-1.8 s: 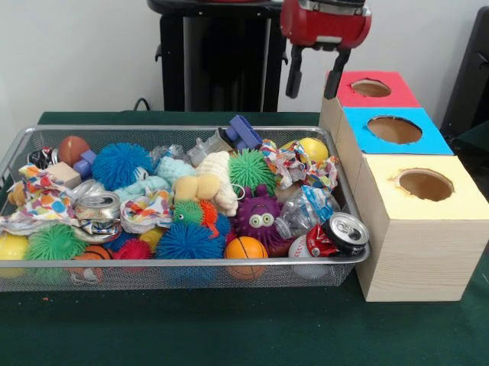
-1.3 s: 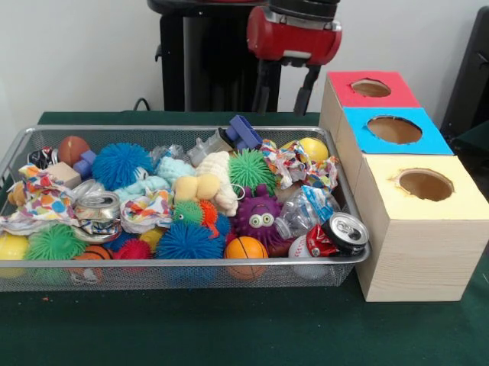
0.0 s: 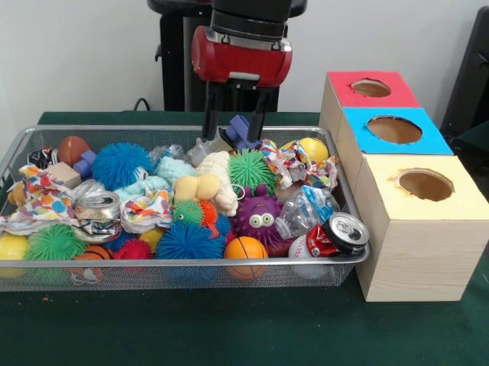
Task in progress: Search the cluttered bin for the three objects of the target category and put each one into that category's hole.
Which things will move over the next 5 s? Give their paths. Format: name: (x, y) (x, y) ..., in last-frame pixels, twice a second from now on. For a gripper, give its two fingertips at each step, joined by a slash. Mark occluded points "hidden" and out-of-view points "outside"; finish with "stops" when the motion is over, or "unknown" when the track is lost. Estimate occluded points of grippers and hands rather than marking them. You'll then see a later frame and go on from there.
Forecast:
gripper: (243, 141)/(211, 139) (237, 141)/(204, 140) (257, 144)/(224, 144) (292, 148)/(261, 151) (318, 158)/(288, 162) (328, 168)/(297, 173) (321, 173)/(289, 178) (318, 178)/(286, 183) (315, 176)/(283, 181) (301, 176)/(270, 179) (302, 177)/(272, 179)

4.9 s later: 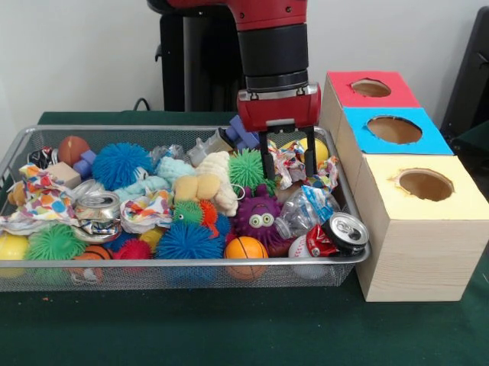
gripper: (302, 176)/(271, 179) (303, 176)/(274, 177) (302, 185)/(274, 186) (302, 190)/(275, 191) (302, 185)/(274, 185) (319, 174)/(292, 175) (336, 172)/(310, 173) (336, 174)/(310, 175) (329, 184)/(303, 184) (322, 193)/(296, 193) (324, 196)/(297, 196)

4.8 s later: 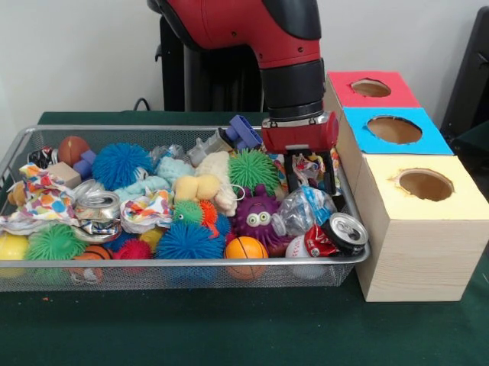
crushed clear plastic bottle: (304, 211) (305, 211) (307, 211) (310, 214) (309, 224) stops
gripper: (321, 195)/(295, 196) (325, 197)/(298, 198) (330, 197)/(303, 198) (341, 195)/(313, 198) (338, 197)/(310, 199) (333, 207)/(306, 208) (327, 214)/(301, 213) (313, 218)/(289, 213) (313, 206)/(289, 198) (317, 184)/(293, 175) (355, 143)/(332, 134)

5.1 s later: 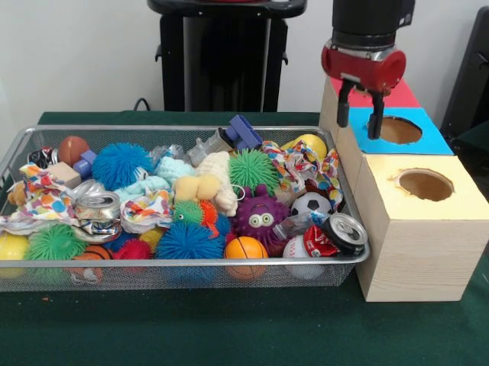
gripper: (364, 134)/(341, 125) (340, 127)/(322, 117) (305, 121)/(288, 110) (299, 123)/(281, 112) (287, 149)/(271, 136) (262, 175)/(250, 162) (282, 184)/(270, 171) (321, 184)/(308, 171) (316, 193)/(306, 180) (289, 210)/(282, 197) (284, 212)/(279, 199)

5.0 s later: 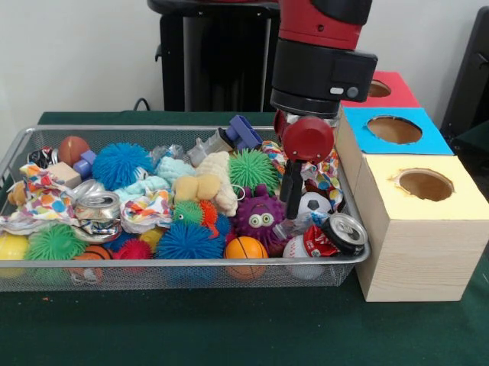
crushed clear plastic bottle: (306, 226) (306, 226) (306, 226) (306, 226) (306, 226) (306, 226) (306, 226) (306, 226) (306, 223) (306, 217) (307, 208)
gripper: (284, 212)/(279, 199) (283, 207)/(278, 194) (285, 206)/(280, 192) (284, 204)/(280, 191) (283, 204)/(278, 191) (288, 212)/(283, 199) (299, 212)/(293, 199) (303, 214)/(297, 201) (280, 234)/(273, 222) (274, 240)/(270, 233) (291, 235)/(291, 235)

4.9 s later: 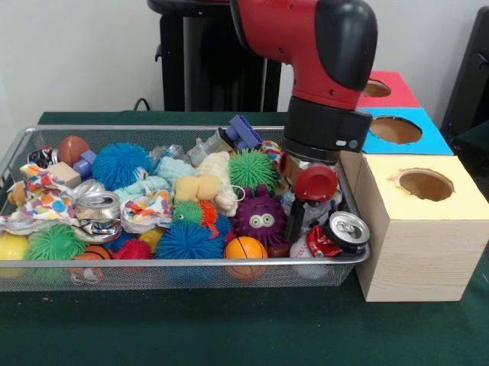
crushed black and red can: (338, 235) (344, 234) (329, 262) (294, 321) (289, 319) stops
gripper: (287, 236)/(287, 236) (313, 221)/(313, 221) (316, 218)/(308, 207) (316, 199)/(306, 187) (290, 192)/(282, 180) (282, 183)/(274, 170) (291, 171)/(283, 157) (301, 165)/(294, 152) (291, 182)/(285, 171) (271, 203)/(264, 196) (303, 194)/(298, 189)

